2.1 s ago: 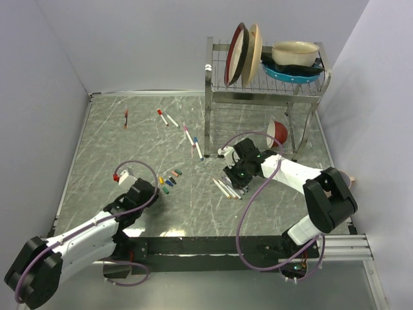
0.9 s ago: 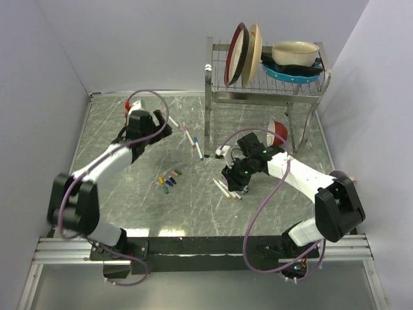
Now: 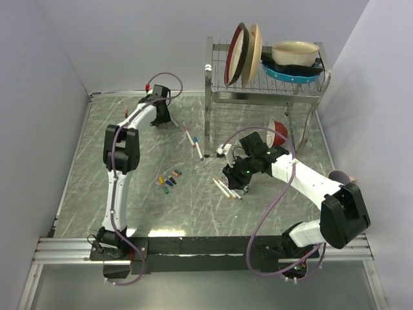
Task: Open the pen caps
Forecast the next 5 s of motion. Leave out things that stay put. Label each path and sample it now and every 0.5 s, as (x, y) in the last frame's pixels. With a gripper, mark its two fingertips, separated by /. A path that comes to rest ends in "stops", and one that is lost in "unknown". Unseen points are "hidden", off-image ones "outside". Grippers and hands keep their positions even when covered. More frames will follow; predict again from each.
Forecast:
white marker with red tip: hidden hidden (164, 131) (182, 154) (206, 170) (212, 173) (215, 176) (216, 179) (218, 182) (216, 184) (224, 185)
red marker cap: hidden hidden (163, 125) (182, 146) (206, 161) (211, 165) (212, 168) hidden hidden (166, 139) hidden
robot's left gripper: (156, 125)/(165, 123) (157, 126)/(157, 126) (156, 139)/(156, 139) (183, 167)/(183, 167) (208, 187)/(208, 187) (218, 185)/(218, 185) (206, 180)/(215, 181) (209, 169)/(216, 170) (217, 170)/(218, 170) (166, 133)/(166, 133) (159, 168)/(160, 167)
robot's right gripper: (229, 188)/(232, 182) (229, 188)/(232, 182) (228, 189)/(231, 182) (221, 184)/(223, 177) (213, 186)/(215, 181) (211, 178)/(213, 176) (213, 182)/(213, 182) (214, 190)/(214, 190) (214, 189)/(214, 189) (211, 186)/(211, 186) (226, 177)/(226, 177)

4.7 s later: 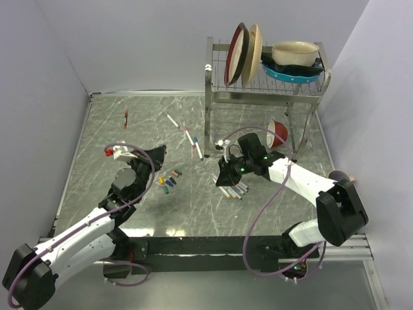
white marker with red tip: (221, 183) (228, 186) (233, 189) stops
red marker cap: (165, 152) hidden hidden hidden (157, 191) stops
slim red pen: (126, 118) (126, 118) (126, 118) (126, 118) (126, 118) (126, 118) (126, 118) (126, 118) (127, 118) (128, 121) (144, 135)
clear pen cap: (127, 109) (127, 109) (127, 109) (127, 109) (127, 109) (127, 109) hidden hidden hidden hidden (147, 126)
robot's left gripper: (163, 146)/(164, 145) (157, 178)/(158, 178) (155, 189)/(156, 188) (154, 190)/(156, 188) (152, 190)/(157, 186) (139, 161)/(153, 150) (122, 117)/(136, 110) (123, 121)/(130, 119) (122, 119)/(128, 118) (127, 120)/(127, 120) (142, 135)/(142, 135)
robot's right gripper: (216, 184)/(217, 183) (231, 181)/(232, 180) (233, 183)/(234, 182) (233, 185)/(235, 183) (232, 185)/(236, 181) (229, 184)/(233, 177) (228, 184)/(231, 178) (227, 184)/(230, 177) (225, 187)/(227, 179) (224, 188)/(227, 180) (223, 182)/(225, 175)

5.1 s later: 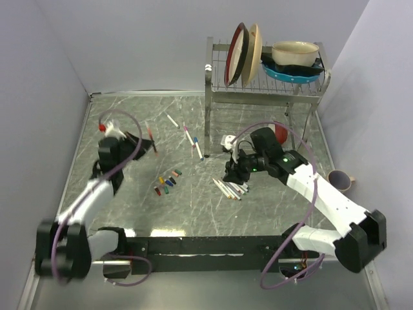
slim red pen: (152, 139) (175, 175) (188, 180) (197, 184) (204, 184) (205, 185) (203, 193) (204, 196) (198, 203) (207, 196) (211, 191)
clear pen cap: (147, 126) (171, 159) (185, 164) (193, 168) (199, 168) (199, 170) (194, 180) hidden hidden hidden hidden
robot's left gripper: (152, 141)/(152, 141) (175, 178)/(175, 178) (193, 186)/(193, 186) (197, 189)/(197, 189) (205, 186)/(205, 186) (206, 185)/(209, 184) (193, 176)/(197, 175) (197, 176)/(197, 176) (153, 153)/(154, 153) (154, 176)/(155, 176) (152, 192)/(153, 191)
robot's right gripper: (223, 179)/(225, 172) (219, 185)/(220, 178) (216, 183)/(218, 176) (208, 189)/(210, 185) (204, 197)/(206, 193) (205, 198)/(205, 198) (202, 204)/(202, 204) (204, 206)/(204, 206) (202, 213)/(202, 212) (216, 203)/(217, 202) (219, 199)/(220, 195)

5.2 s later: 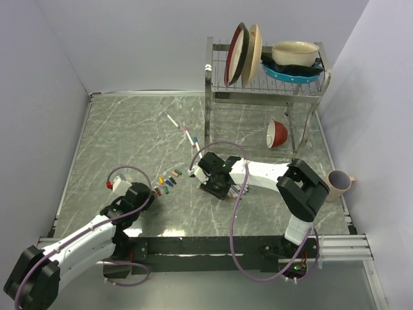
white marker with grey tip: (172, 120) (172, 120) (172, 120) hidden (172, 120) hidden hidden hidden (179, 151) (200, 169) (212, 170)
grey marker cap: (166, 114) (166, 114) (166, 114) hidden hidden hidden hidden hidden (178, 140) (201, 157) (211, 159)
robot's left gripper: (151, 194)/(153, 192) (151, 195)/(155, 188) (154, 183)/(168, 173) (174, 129)/(191, 120) (168, 124)/(179, 118) (166, 124)/(172, 122) (163, 133)/(164, 133) (164, 140)/(164, 140) (182, 167)/(182, 167) (206, 187)/(206, 187) (214, 184)/(214, 184)
robot's right gripper: (220, 197)/(222, 192) (224, 187)/(227, 182) (225, 179)/(228, 174) (227, 174)/(229, 168) (228, 173)/(230, 167) (226, 175)/(228, 169) (226, 175)/(228, 169) (225, 178)/(227, 172) (223, 178)/(224, 171) (214, 191)/(214, 181) (212, 178)/(215, 172)

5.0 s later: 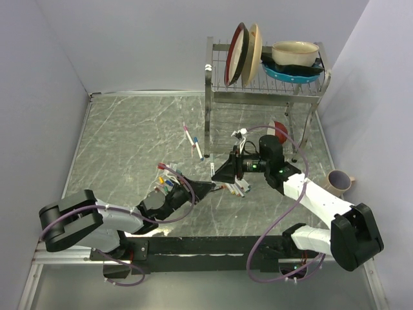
white marker with grey tip: (213, 170) (214, 174) (214, 183) (213, 192) (206, 186) (210, 187) (218, 189) (225, 183) stops
grey marker cap: (212, 159) (211, 163) (209, 174) (207, 182) hidden hidden hidden (158, 185) stops
robot's left gripper: (215, 184)/(215, 184) (215, 183)/(217, 184) (203, 177)/(211, 180) (203, 174)/(208, 175) (200, 169)/(201, 169) (160, 147)/(160, 146) (156, 177)/(157, 177) (152, 181)/(153, 180) (152, 182)/(153, 181) (152, 184)/(154, 182) (150, 176)/(162, 168)
robot's right gripper: (212, 177)/(215, 172) (211, 176)/(211, 176) (210, 185)/(210, 185) (210, 196)/(210, 195) (206, 191)/(206, 190) (207, 197)/(207, 196) (219, 192)/(220, 190) (224, 185)/(225, 183) (225, 185)/(228, 180) (220, 184)/(223, 178) (221, 180)/(224, 175)

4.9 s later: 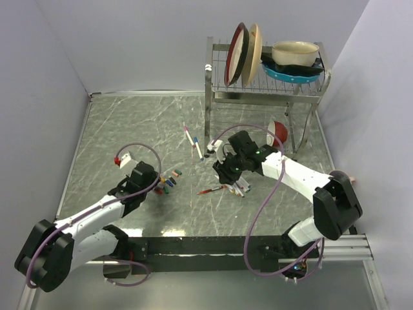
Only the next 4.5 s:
white marker with pink cap: (189, 136) (189, 136) (188, 137) (182, 139) (159, 151) (170, 156) (193, 174) (205, 176) (213, 175) (213, 180)
robot's left gripper: (151, 177)/(157, 173) (167, 150)/(184, 142) (179, 139)/(192, 133) (181, 137)/(181, 137) (156, 152)/(156, 152) (169, 154)/(170, 153) (196, 173)/(196, 174) (208, 171)/(208, 171) (213, 169)/(216, 170) (212, 163)/(216, 164)
robot's right gripper: (220, 182)/(223, 176) (223, 175)/(225, 169) (223, 174)/(226, 168) (223, 173)/(225, 167) (222, 175)/(224, 168) (224, 179)/(227, 168) (219, 189)/(220, 173) (212, 188)/(214, 179) (208, 184)/(208, 184) (206, 189)/(206, 188)

